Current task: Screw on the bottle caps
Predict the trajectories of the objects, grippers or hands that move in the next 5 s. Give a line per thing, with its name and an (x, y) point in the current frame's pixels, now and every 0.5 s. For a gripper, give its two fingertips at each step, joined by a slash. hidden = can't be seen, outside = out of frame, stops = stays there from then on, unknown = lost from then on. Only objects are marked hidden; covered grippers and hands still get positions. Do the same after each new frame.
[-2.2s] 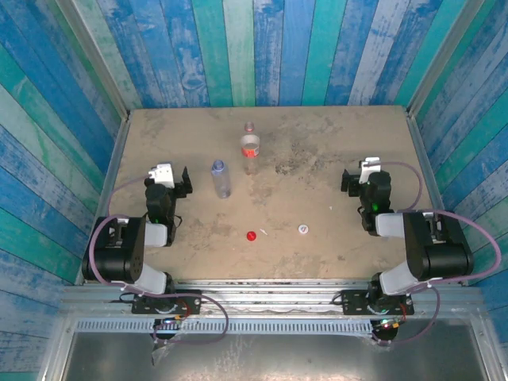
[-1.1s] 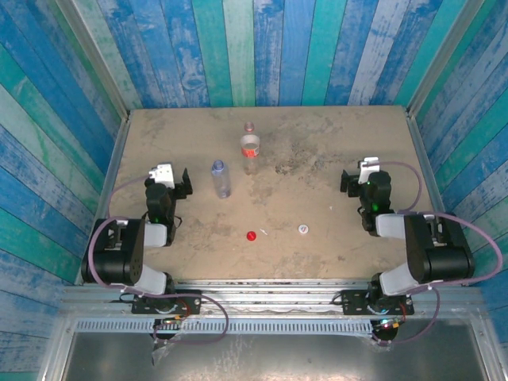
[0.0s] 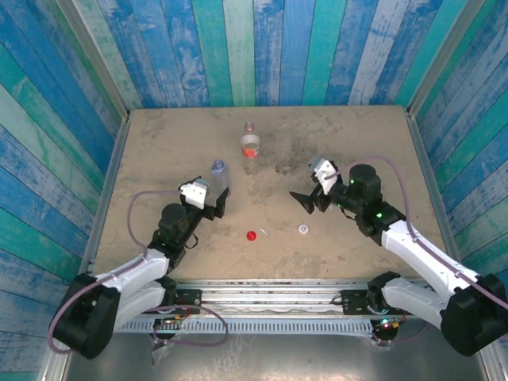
clear bluish plastic bottle: (221, 180) (221, 180) (222, 180) (226, 181) (237, 187) (256, 198) (268, 206) (270, 207) stops
robot's left gripper: (201, 178)/(227, 189) (207, 178)/(232, 186) (212, 171)/(236, 178) (218, 172)/(233, 177) (234, 177)/(246, 185) (266, 193)/(272, 206) (270, 195)/(275, 213) (270, 196)/(275, 211) (271, 195)/(276, 212) (274, 195)/(278, 210) (276, 195)/(280, 210)
robot's right gripper: (292, 192)/(310, 167) (284, 196)/(300, 170) (285, 194)/(302, 169) (287, 187)/(309, 167) (303, 172)/(329, 163) (303, 188)/(329, 180) (301, 194)/(327, 185) (302, 195)/(327, 187) stops

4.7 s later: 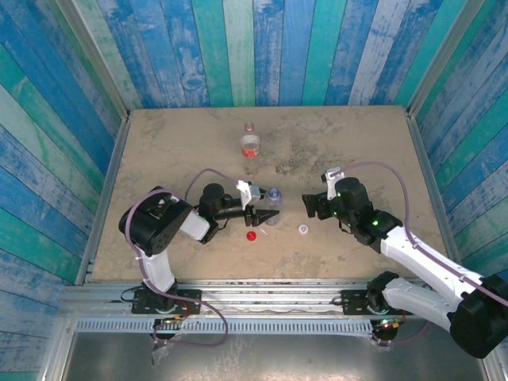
robot's right gripper: (304, 196)/(330, 189) (305, 196)/(331, 189) (297, 224)/(320, 214) (297, 231)/(312, 224) (298, 229)/(310, 224) (296, 228)/(306, 224) (296, 228)/(306, 225) (297, 230)/(305, 227) (298, 225)/(306, 222) (291, 203)/(299, 198) (273, 195)/(281, 189)

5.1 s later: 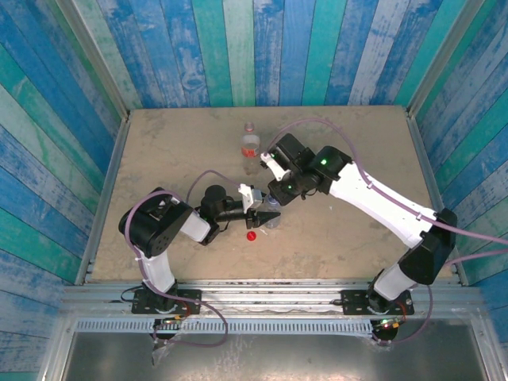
robot's right gripper: (272, 195)/(280, 189) (270, 198)/(277, 192) (267, 199)/(276, 192) (265, 199)/(279, 188) (273, 194)/(281, 190) (272, 193)/(277, 191) (276, 211)/(280, 209) (274, 191)/(281, 189) (274, 198)/(278, 196) (275, 197)/(282, 194) (270, 193)/(276, 191)

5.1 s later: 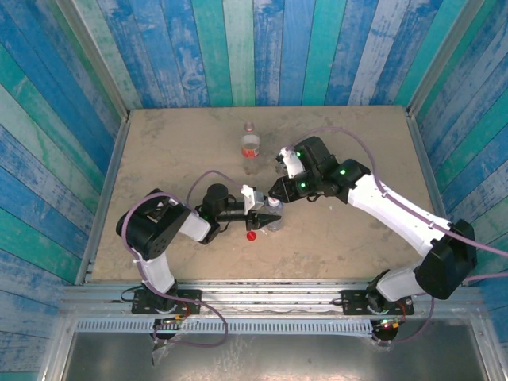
clear bluish plastic bottle: (274, 214) (275, 213) (274, 218) (273, 222) (270, 226) (270, 226) (271, 226) (271, 221) (273, 217) (274, 223) (274, 224)
robot's left gripper: (278, 204)/(280, 217) (279, 203)/(281, 217) (279, 207)/(280, 220) (279, 213)/(279, 226) (278, 217)/(277, 230) (277, 217)/(277, 230) (277, 216)/(278, 228) (276, 208)/(279, 220) (277, 203)/(280, 216) (281, 213)/(280, 227) (281, 215)/(279, 229)
robot's right gripper: (270, 194)/(275, 192) (272, 198)/(283, 194) (274, 195)/(288, 185) (280, 219)/(279, 197) (277, 218)/(274, 201) (276, 216)/(274, 205) (275, 212)/(274, 204) (273, 205)/(276, 198) (273, 209)/(283, 200) (283, 213)/(286, 194) (274, 215)/(272, 203)

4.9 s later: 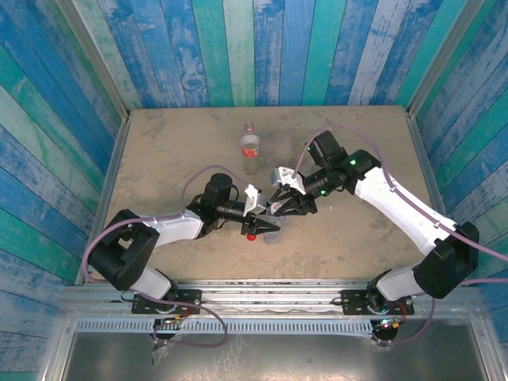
clear bluish plastic bottle: (274, 225) (273, 223) (273, 223) (274, 223) (275, 206) (279, 201) (285, 189) (291, 164) (296, 139) (298, 133) (298, 132)
white bottle cap: (276, 208) (275, 207) (275, 206) (275, 206) (278, 189) (280, 183) (283, 181) hidden hidden hidden hidden
robot's left gripper: (281, 215)/(280, 229) (281, 214)/(279, 228) (281, 213)/(279, 227) (281, 213)/(279, 227) (278, 194)/(281, 207) (277, 190)/(282, 202) (264, 184)/(276, 208) (248, 182)/(265, 204) (245, 182)/(263, 202) (244, 182)/(263, 203) (241, 176)/(261, 195)
robot's right gripper: (275, 214)/(273, 201) (274, 214)/(271, 203) (274, 216)/(271, 204) (274, 214)/(271, 205) (274, 194)/(277, 186) (274, 188)/(281, 182) (291, 170)/(299, 165) (292, 124)/(300, 120) (292, 118)/(300, 114) (289, 119)/(306, 111) (292, 123)/(318, 111)

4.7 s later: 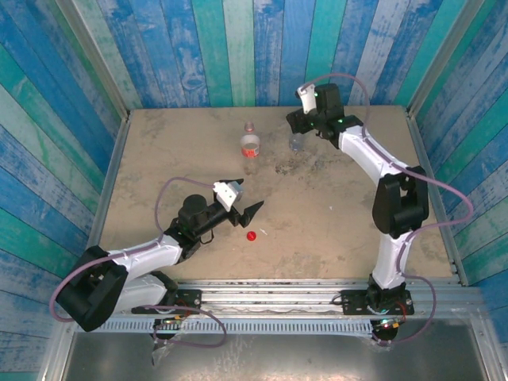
clear bottle with red label: (250, 149) (250, 149) (250, 149) (250, 149) (251, 150) (249, 155) (237, 175) (226, 186) (226, 188) (225, 190) (230, 195)
robot's left gripper: (244, 181)/(262, 202) (238, 169)/(259, 186) (237, 145)/(258, 160) (241, 132)/(263, 144) (245, 134)/(260, 142) (248, 141)/(260, 150) (234, 161)/(247, 171) (223, 171)/(236, 180) (222, 175)/(235, 184) (222, 175)/(235, 184) (225, 180)/(237, 189)
robot's right gripper: (288, 118)/(309, 108) (293, 135)/(317, 121) (292, 169)/(314, 150) (295, 171)/(316, 151) (295, 171)/(317, 152) (293, 172)/(315, 153) (268, 214)/(285, 190) (249, 238)/(261, 218) (246, 238)/(255, 224) (247, 240)/(253, 230) (250, 238)/(254, 230)

